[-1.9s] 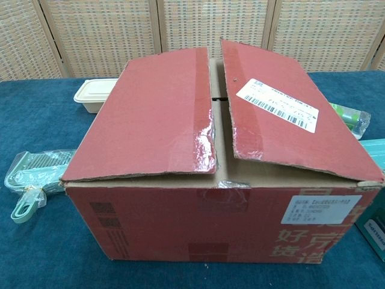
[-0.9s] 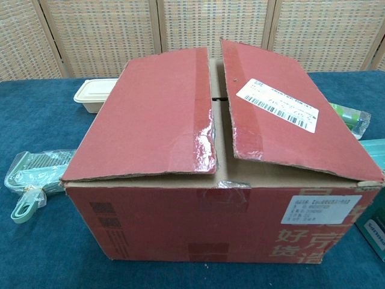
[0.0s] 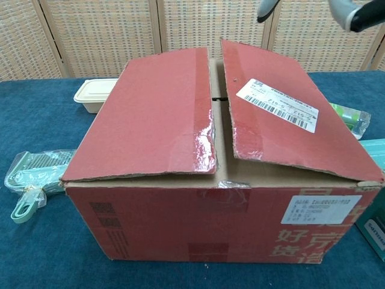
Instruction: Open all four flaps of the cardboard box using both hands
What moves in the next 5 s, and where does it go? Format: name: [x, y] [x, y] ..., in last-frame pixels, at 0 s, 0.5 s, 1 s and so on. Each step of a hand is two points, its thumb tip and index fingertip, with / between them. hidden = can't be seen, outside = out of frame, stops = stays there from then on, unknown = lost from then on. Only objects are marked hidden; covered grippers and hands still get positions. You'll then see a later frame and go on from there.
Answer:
right robot hand: [332, 0]/[260, 18] [263, 28]/[208, 63] [257, 46]/[213, 80] [254, 53]/[214, 87] [252, 54]/[215, 89] [263, 35]/[224, 70] [289, 10]/[245, 41] [323, 0]/[275, 15] [367, 0]/[317, 3] outside outside

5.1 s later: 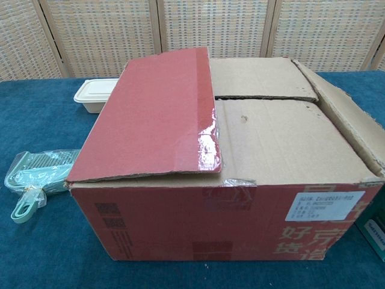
left robot hand: outside [0, 90]/[11, 18] [21, 64]/[73, 4] [103, 19]/[149, 21] [184, 8]/[214, 49] [209, 41]/[235, 81] [214, 58]/[229, 100] [206, 53]/[216, 96] [187, 16]/[199, 64] [140, 0]/[161, 27] [84, 0]/[114, 8]

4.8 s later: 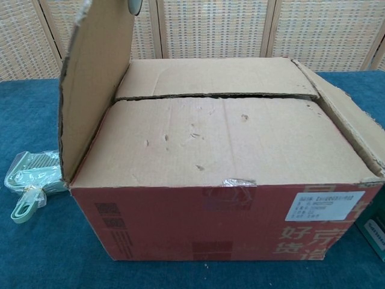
left robot hand: [105, 0]/[135, 13] [51, 0]/[83, 0] [9, 0]/[48, 4] [39, 0]/[78, 11] [126, 37]/[153, 4] [139, 72]/[172, 23] [149, 97]/[184, 38] [152, 103]/[185, 45] [152, 93]/[180, 34] [150, 62]/[174, 9] [147, 13]/[170, 0]

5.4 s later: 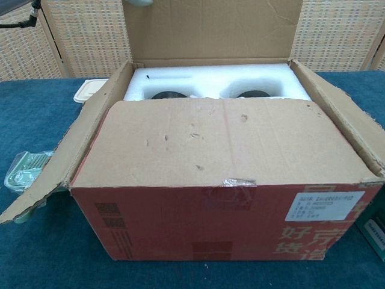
left robot hand: [150, 2]/[174, 0] [150, 15]/[176, 0] [144, 16]/[168, 0] [136, 30]/[149, 40] [141, 52]/[147, 71] [146, 75]/[150, 95] [147, 81]/[150, 101] [138, 46]/[148, 77] [121, 14]/[145, 39] [111, 0]/[143, 16] outside

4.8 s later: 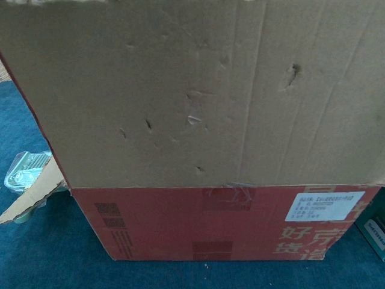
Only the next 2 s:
left robot hand: outside [46, 3]/[116, 65] [52, 56]/[104, 125] [36, 70]/[86, 59] outside

